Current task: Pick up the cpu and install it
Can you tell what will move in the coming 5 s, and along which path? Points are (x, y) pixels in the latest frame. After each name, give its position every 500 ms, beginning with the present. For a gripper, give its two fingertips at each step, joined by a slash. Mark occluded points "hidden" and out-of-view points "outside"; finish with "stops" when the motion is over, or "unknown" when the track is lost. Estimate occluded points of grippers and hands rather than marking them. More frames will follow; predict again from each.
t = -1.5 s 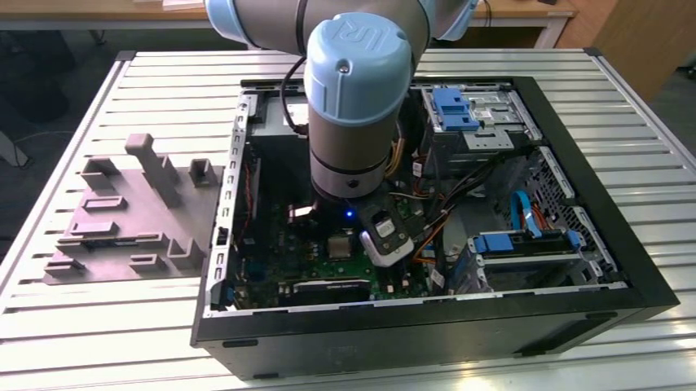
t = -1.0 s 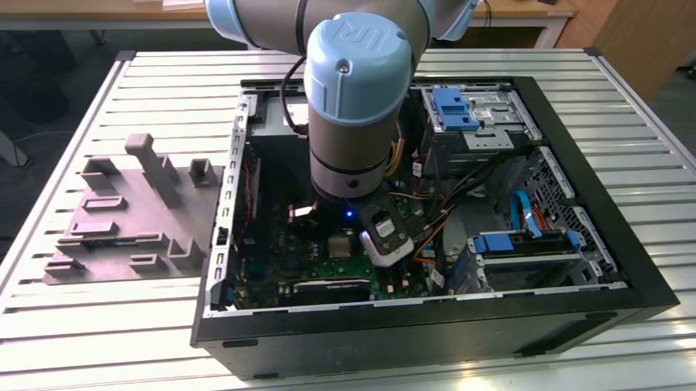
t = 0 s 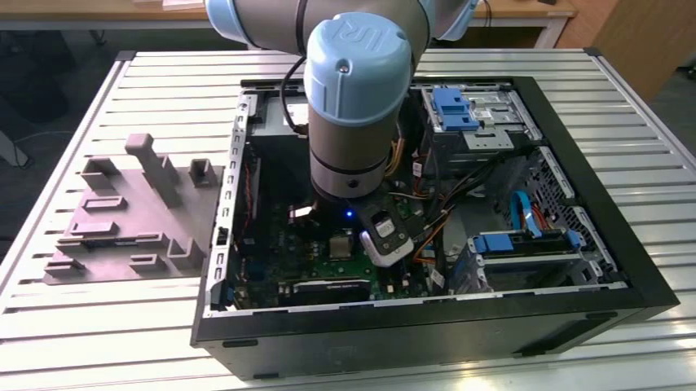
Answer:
gripper: (355, 249)/(332, 251) (358, 248)/(330, 250) (360, 246)/(327, 248) (359, 242)/(327, 244) (352, 241)/(333, 242) (345, 242)/(340, 242) stops

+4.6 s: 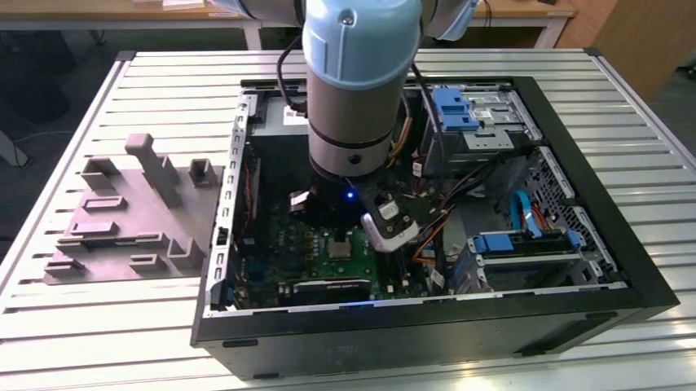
gripper: (343, 239)/(342, 239) (343, 237)/(342, 237) (343, 235)/(342, 235) (343, 234)/(342, 234) (343, 234)/(342, 234) (343, 233)/(342, 233) (343, 227)/(342, 227) stops

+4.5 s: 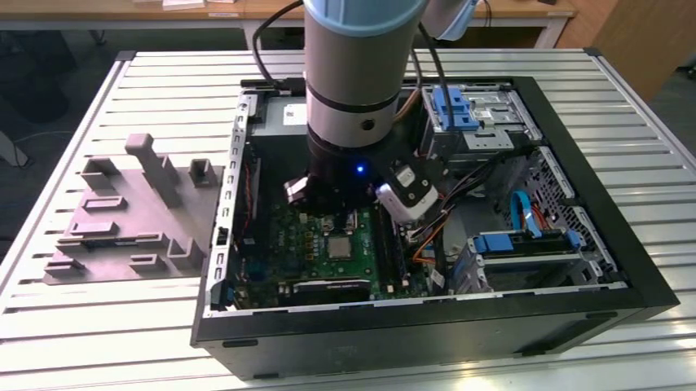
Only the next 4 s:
gripper: (341, 225)/(341, 225) (341, 226)/(340, 226) (340, 227)/(340, 227) (340, 228)/(339, 228) (340, 229)/(340, 229) (344, 220)/(344, 220) (347, 209)/(347, 209) (348, 206)/(348, 206) (351, 204)/(350, 204)

